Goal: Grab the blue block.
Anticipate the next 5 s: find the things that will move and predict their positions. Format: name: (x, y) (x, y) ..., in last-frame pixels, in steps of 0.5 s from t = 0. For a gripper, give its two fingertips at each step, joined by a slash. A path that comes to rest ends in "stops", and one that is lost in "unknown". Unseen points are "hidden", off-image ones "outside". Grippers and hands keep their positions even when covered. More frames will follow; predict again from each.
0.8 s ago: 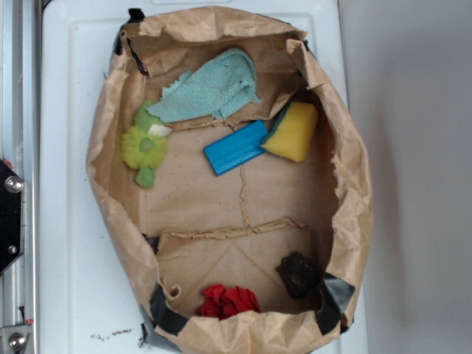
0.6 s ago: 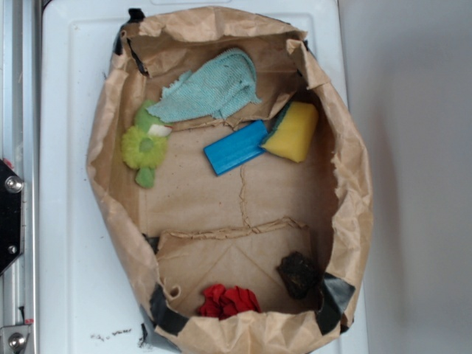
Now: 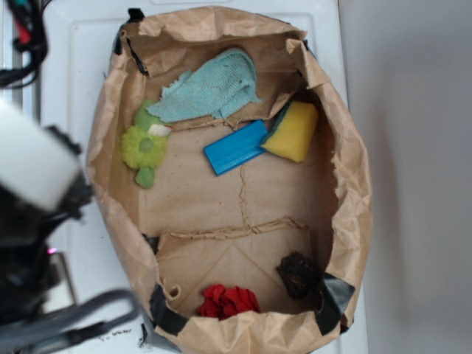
robot's right gripper: (51, 174)/(65, 286) (210, 168)/(225, 256) (235, 155)/(253, 233) (234, 155)/(253, 232) (221, 151)/(259, 211) (234, 146)/(271, 200) (225, 129)/(260, 184) (229, 114)/(263, 168) (227, 116)/(261, 170) (227, 117)/(261, 170) (233, 134)/(267, 185)

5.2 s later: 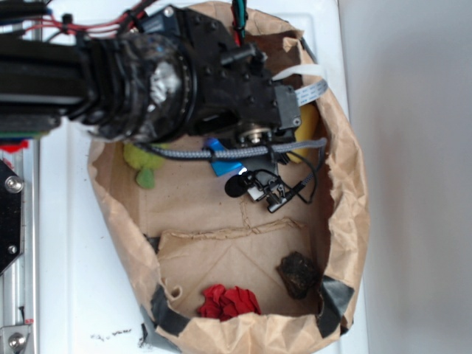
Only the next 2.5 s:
blue block: (236, 148) (241, 153) (223, 164) (201, 175) (179, 175) (208, 173)
robot's right gripper: (236, 137)/(268, 188) (246, 143)/(270, 181) (234, 151)/(254, 194) (216, 158)/(233, 211) (192, 158)/(207, 217) (219, 164)/(225, 230)

